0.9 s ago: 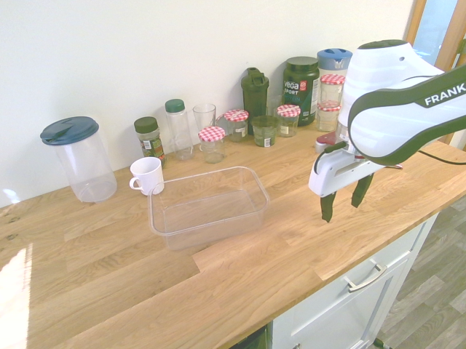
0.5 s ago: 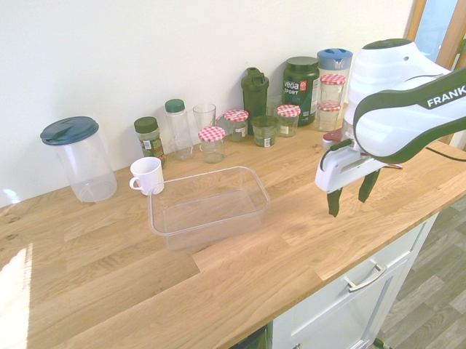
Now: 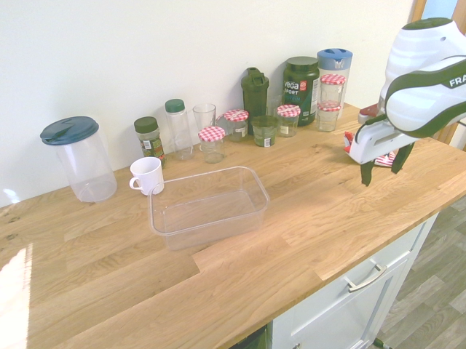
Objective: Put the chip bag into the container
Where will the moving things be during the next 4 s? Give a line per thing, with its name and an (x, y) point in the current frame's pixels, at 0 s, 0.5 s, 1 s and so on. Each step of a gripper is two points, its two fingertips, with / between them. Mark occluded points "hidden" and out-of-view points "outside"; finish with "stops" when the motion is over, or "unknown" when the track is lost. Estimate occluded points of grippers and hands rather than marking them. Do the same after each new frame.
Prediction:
red striped chip bag: (371, 151) (371, 151) (371, 151) (371, 151) (371, 151) (370, 150) (355, 151) (296, 168) (238, 186)
robot gripper: (366, 185)/(395, 173) (357, 155)/(382, 140) (345, 156)/(369, 140) (344, 161)/(367, 146) (348, 159)/(365, 149) (353, 155)/(359, 152) (339, 152)/(345, 150) (270, 172)/(276, 170) (201, 192)/(208, 190)

